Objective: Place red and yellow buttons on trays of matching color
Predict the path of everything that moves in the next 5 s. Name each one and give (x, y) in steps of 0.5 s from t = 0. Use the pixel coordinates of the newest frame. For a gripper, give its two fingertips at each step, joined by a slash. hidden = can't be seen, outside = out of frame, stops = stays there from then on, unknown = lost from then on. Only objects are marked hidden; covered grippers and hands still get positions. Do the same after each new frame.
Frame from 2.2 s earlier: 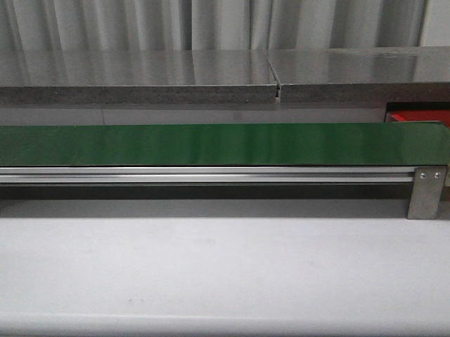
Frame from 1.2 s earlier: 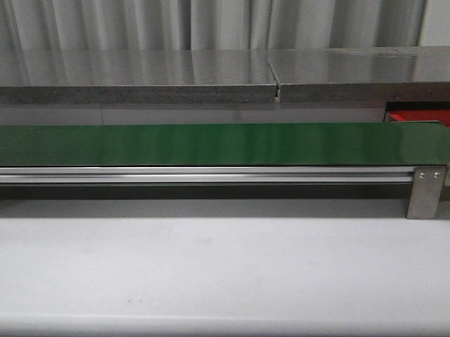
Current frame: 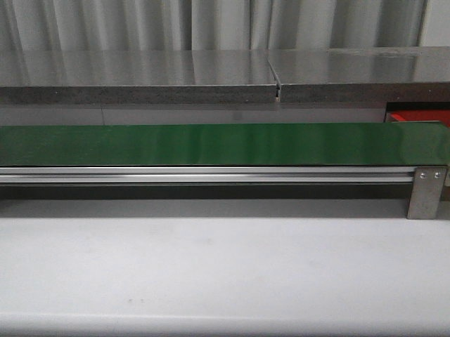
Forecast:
yellow push button: hidden hidden hidden hidden hidden (3, 132) (9, 125) (16, 124) (28, 124) (44, 124) (60, 124)

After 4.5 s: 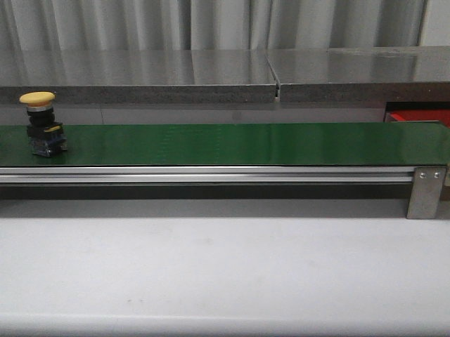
yellow push button: (44, 124) (60, 124) (77, 124) (92, 124) (107, 124) (122, 124) (138, 124) (153, 124) (168, 124) (184, 124) (199, 123)
red push button: hidden hidden hidden hidden hidden hidden hidden (10, 122) (23, 122) (36, 121) (50, 121)

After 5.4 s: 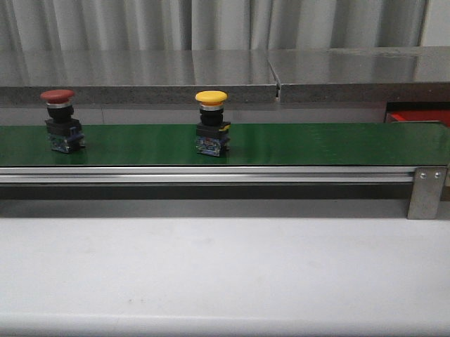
yellow push button: (212, 123) (229, 123) (245, 123) (263, 123) (281, 123) (303, 104) (397, 95) hidden hidden hidden hidden
red push button: (63, 121) (79, 121) (94, 121) (111, 121) (127, 121) (144, 121) (158, 121) (172, 121) (186, 120) (200, 120) (214, 120)
robot's right gripper: outside (394, 25)/(410, 24) (350, 52)/(385, 49) (291, 96)/(318, 89) (267, 105)/(293, 99) (276, 96)/(296, 94) (371, 71)/(398, 70) outside outside outside outside

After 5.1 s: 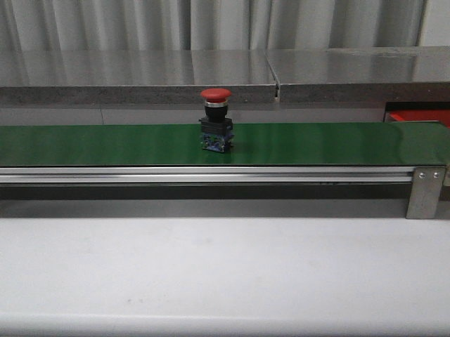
red push button: (217, 120) (234, 120) (251, 120) (269, 119) (285, 119) (301, 119) hidden hidden hidden hidden hidden
robot's right gripper: outside outside (414, 77)/outside (354, 72)/(375, 69) (319, 79)/(345, 75) (297, 99)/(320, 93) (298, 98)/(313, 94) (378, 49)/(401, 49) outside outside (445, 112)/outside

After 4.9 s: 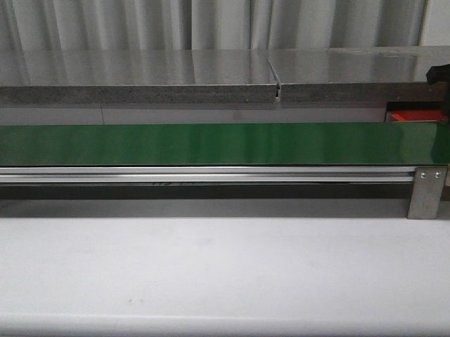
robot's right gripper: (447, 109)/outside (440, 112)/outside (440, 77)/outside outside outside outside outside stops

